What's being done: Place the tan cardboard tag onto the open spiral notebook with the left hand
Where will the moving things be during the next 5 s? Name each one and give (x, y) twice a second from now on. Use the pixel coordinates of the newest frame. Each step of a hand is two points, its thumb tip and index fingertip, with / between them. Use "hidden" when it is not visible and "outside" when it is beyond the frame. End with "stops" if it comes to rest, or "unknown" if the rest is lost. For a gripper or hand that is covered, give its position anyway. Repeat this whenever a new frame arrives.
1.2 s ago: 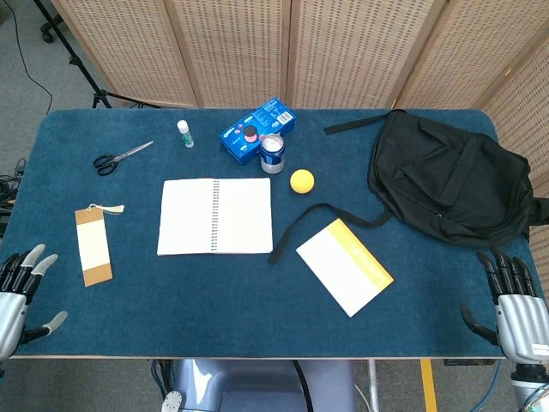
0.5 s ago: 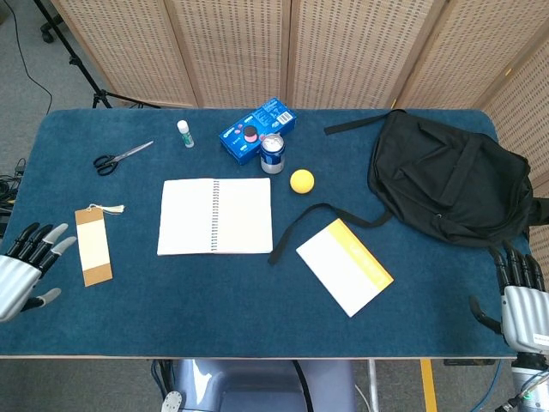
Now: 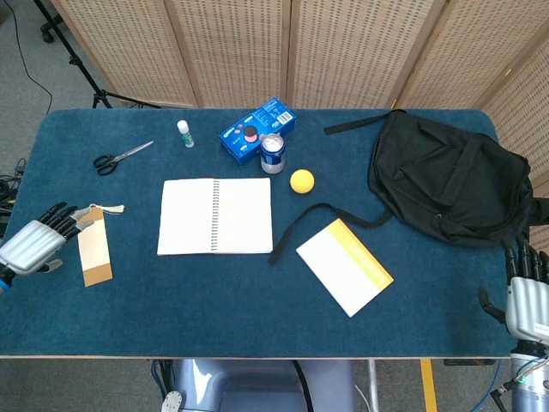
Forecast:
tan cardboard tag with tassel: (93, 246) (93, 246) (93, 246) (93, 246) (93, 247) (91, 243) (98, 213) (149, 174) (216, 181) (234, 201) (238, 210)
left robot hand: (62, 262)/(93, 222) (77, 270)/(112, 235) (78, 274)/(114, 239) (81, 275)/(116, 244) (85, 275)/(114, 250) (86, 270)/(110, 249) (96, 241)/(118, 221) (146, 205)/(168, 187) (213, 211)/(233, 196) (226, 229)/(250, 213) (223, 242)/(254, 221)
right robot hand: (481, 288)/(503, 241) (485, 288)/(507, 240) (485, 288)/(508, 241) (484, 289)/(507, 243) (483, 290)/(506, 243) (483, 291)/(505, 243) (483, 291)/(505, 243) (487, 290)/(511, 243) (495, 290)/(520, 244) (499, 291)/(524, 246) (500, 292)/(526, 246)

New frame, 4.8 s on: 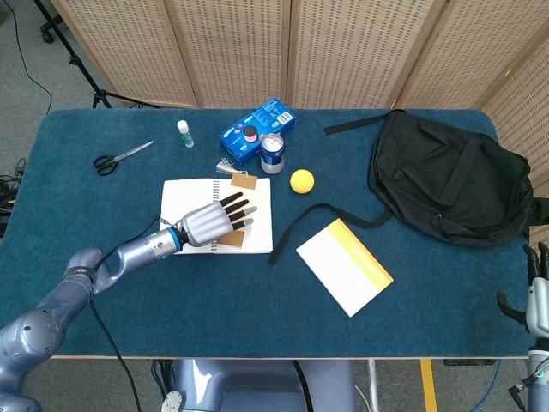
left robot hand: (226, 238)/(253, 221) (219, 247)/(256, 222) (223, 260)/(247, 215) (234, 254)/(253, 208) (239, 255)/(253, 211) (244, 257)/(254, 214) (247, 257)/(254, 214) (246, 256)/(249, 212) (245, 253)/(246, 208) (244, 254)/(246, 208) (239, 252)/(244, 203)

